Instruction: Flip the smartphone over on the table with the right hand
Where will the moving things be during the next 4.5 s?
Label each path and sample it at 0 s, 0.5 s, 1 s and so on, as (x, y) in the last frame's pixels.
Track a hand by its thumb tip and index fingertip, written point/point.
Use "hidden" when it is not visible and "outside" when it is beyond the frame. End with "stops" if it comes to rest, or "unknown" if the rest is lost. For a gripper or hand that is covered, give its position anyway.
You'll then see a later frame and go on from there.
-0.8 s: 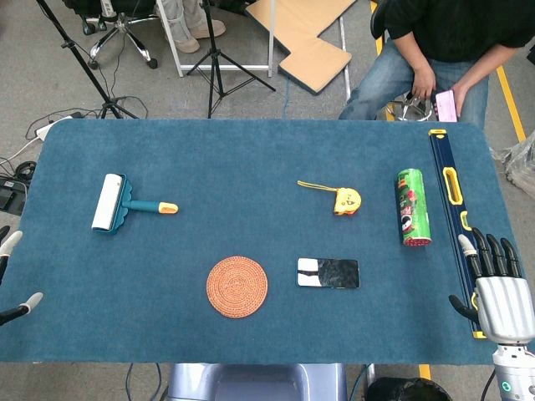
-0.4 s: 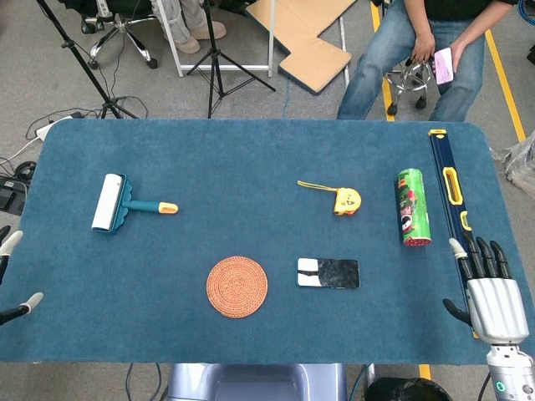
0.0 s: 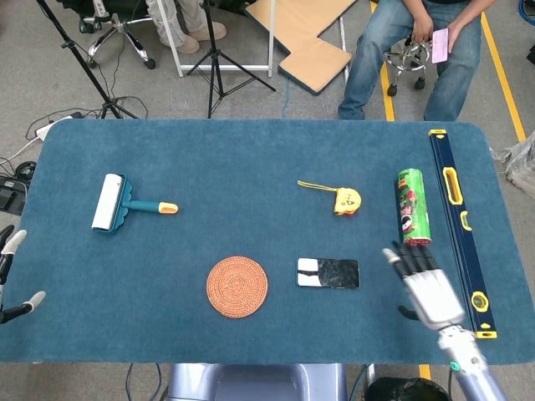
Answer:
smartphone: (329, 273) (329, 273) (329, 273) (328, 274) (326, 271) (298, 264) (284, 252) (289, 256) (297, 259) (315, 259)
left robot hand: (43, 293)/(24, 232) (41, 286)/(22, 225) (43, 284)/(24, 223) (43, 284)/(25, 223) (43, 284)/(25, 223) (44, 285)/(26, 223) (46, 285)/(28, 224) (46, 284)/(28, 223) (46, 284)/(29, 223) (51, 286)/(36, 225)
right robot hand: (400, 308)/(385, 251) (326, 286)/(314, 261) (308, 283)/(296, 258) (308, 285)/(296, 256) (306, 282)/(295, 253) (294, 281)/(280, 240) (283, 263)/(283, 220) (290, 262)/(292, 224) (303, 257)/(309, 221) (334, 243)/(349, 195)

